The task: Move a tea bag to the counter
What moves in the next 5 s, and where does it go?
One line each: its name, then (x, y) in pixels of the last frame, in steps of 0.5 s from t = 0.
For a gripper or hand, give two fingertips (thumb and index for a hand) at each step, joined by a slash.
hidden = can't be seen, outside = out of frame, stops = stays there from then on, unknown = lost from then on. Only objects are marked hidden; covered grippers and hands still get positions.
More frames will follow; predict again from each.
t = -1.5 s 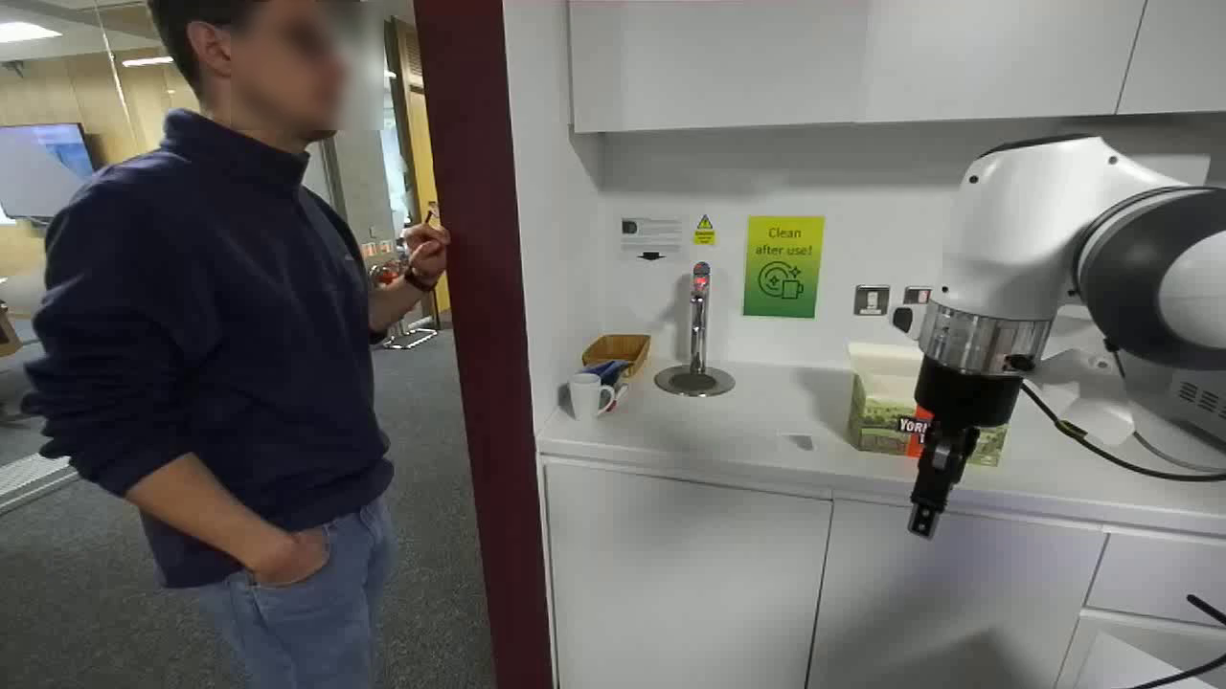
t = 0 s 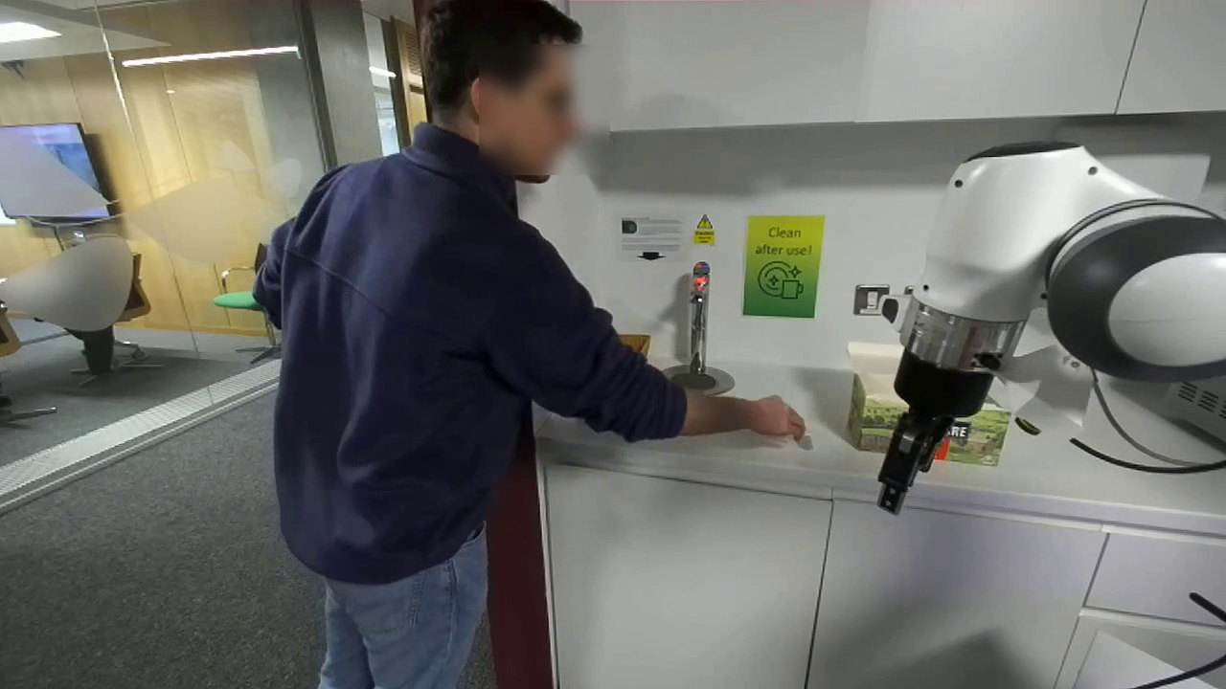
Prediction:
small grey tea bag: (803, 442) hidden hidden hidden hidden hidden hidden hidden (895, 385) stops
hand on the left: (795, 433)/(805, 434) (845, 409)/(857, 411) (896, 385)/(910, 388) (905, 384)/(921, 389) (902, 389)/(918, 394) (900, 387)/(916, 392) (867, 355)/(870, 335) (511, 541)/(515, 550) outside outside outside
hand on the right: outside outside outside outside outside outside outside (437, 230)/(448, 237) (437, 181)/(443, 199) (442, 163)/(441, 179) (448, 151)/(440, 163)
gripper: (916, 469)/(890, 509) (899, 461)/(862, 494) (906, 462)/(858, 488) (911, 458)/(859, 479) (911, 458)/(859, 479) (911, 458)/(859, 479) (911, 458)/(859, 479) (926, 447)/(865, 455) (962, 411)/(898, 403) (970, 406)/(907, 397) (956, 410)/(892, 403)

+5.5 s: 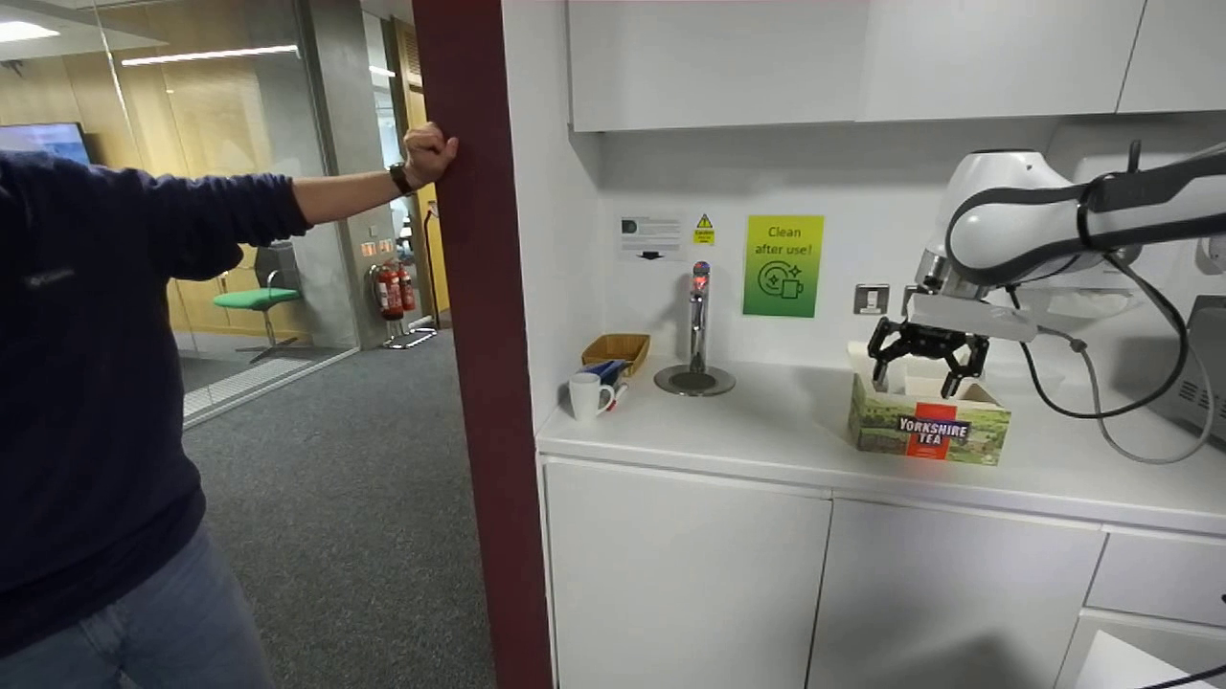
hand on the right: (454, 140)/(439, 147) (456, 150)/(442, 151) (458, 159)/(444, 155) stops
gripper: (941, 396)/(880, 384) (947, 386)/(887, 372) (946, 386)/(887, 372) (946, 386)/(887, 372) (945, 388)/(885, 375) (920, 381)/(865, 365) (917, 374)/(867, 357) (938, 363)/(891, 346) (935, 357)/(890, 341) (923, 362)/(880, 348) (916, 372)/(874, 358)

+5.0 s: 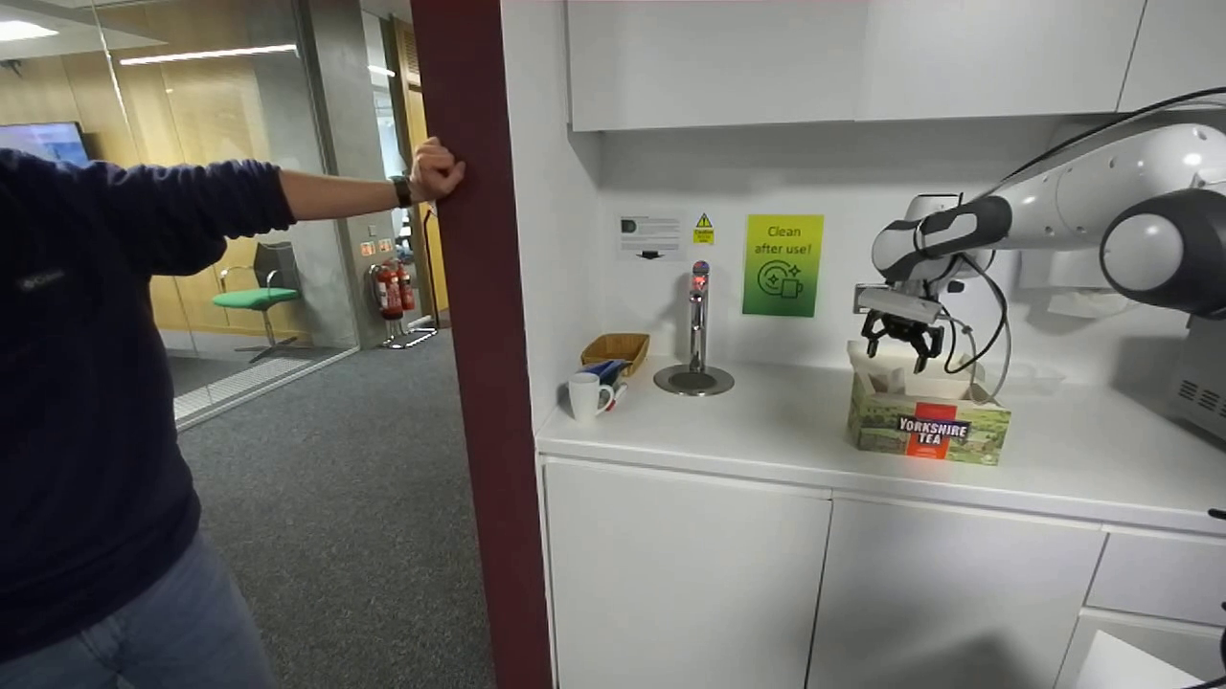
small grey tea bag: (895, 385) (895, 385) (895, 385) (895, 385) (895, 385) (895, 385) (895, 385) (896, 385) (888, 380) (867, 367) (847, 354)
gripper: (916, 372)/(874, 358) (915, 373)/(873, 359) (911, 377)/(869, 364) (910, 379)/(867, 367) (921, 382)/(879, 369) (925, 391)/(883, 379) (916, 395)/(887, 387) (902, 392)/(898, 391) (898, 386)/(898, 386) (879, 367)/(878, 367) (850, 353)/(849, 353)

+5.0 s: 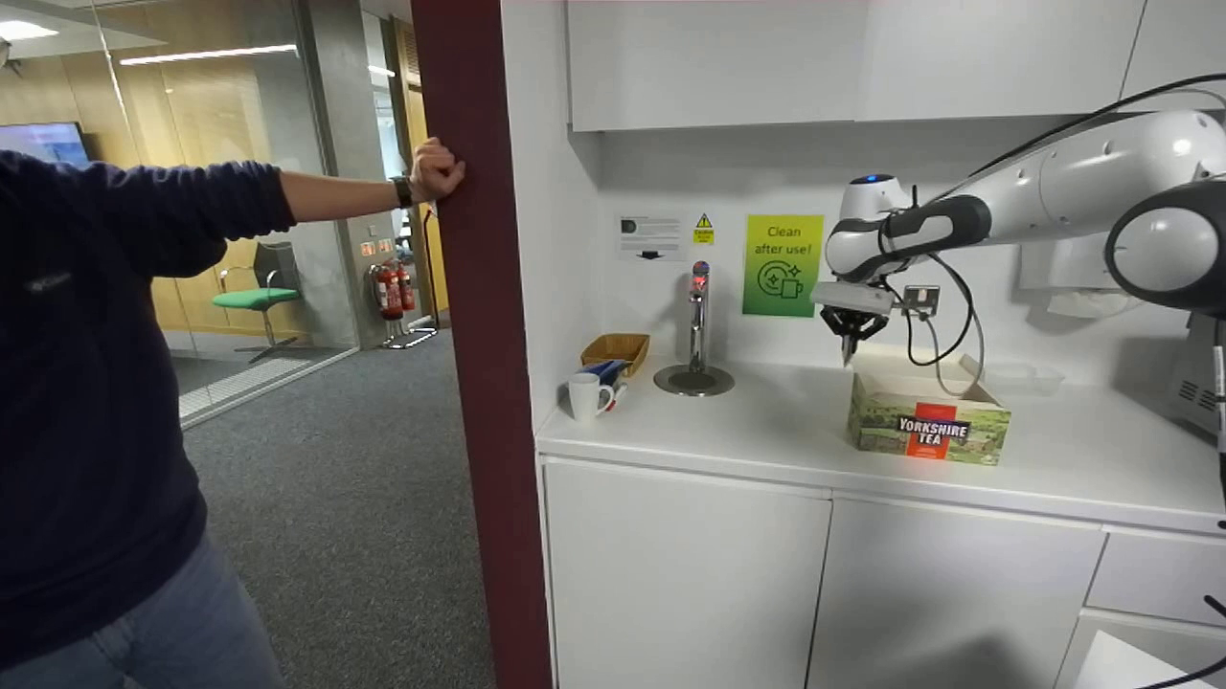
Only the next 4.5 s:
small grey tea bag: (847, 354) (802, 374) (784, 396) (776, 414) (776, 421) (782, 424) (772, 431) stops
gripper: (850, 353)/(849, 353) (798, 373)/(797, 373) (783, 401)/(783, 401) (778, 416)/(777, 416) (777, 421)/(768, 419) (794, 397)/(763, 389) (804, 361)/(763, 350) (829, 364)/(786, 352) (876, 392)/(827, 385) (904, 405)/(853, 405)

